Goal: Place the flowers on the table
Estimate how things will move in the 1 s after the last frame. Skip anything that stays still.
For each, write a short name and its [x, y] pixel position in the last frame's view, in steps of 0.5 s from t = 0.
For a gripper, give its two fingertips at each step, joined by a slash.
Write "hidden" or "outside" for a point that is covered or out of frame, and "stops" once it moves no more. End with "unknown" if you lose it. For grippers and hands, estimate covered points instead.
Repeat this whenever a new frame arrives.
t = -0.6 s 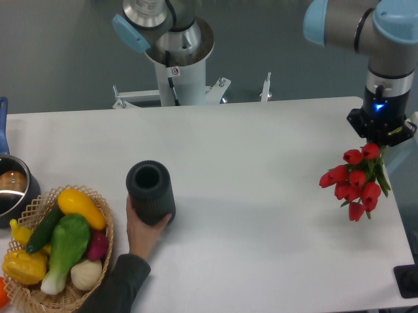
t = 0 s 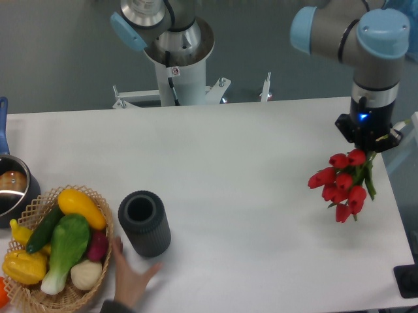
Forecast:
red tulip bouquet: [347, 182] [308, 195] [277, 219]
robot gripper: [363, 153]/[369, 155] [323, 170]/[329, 171] [290, 188]/[297, 190]

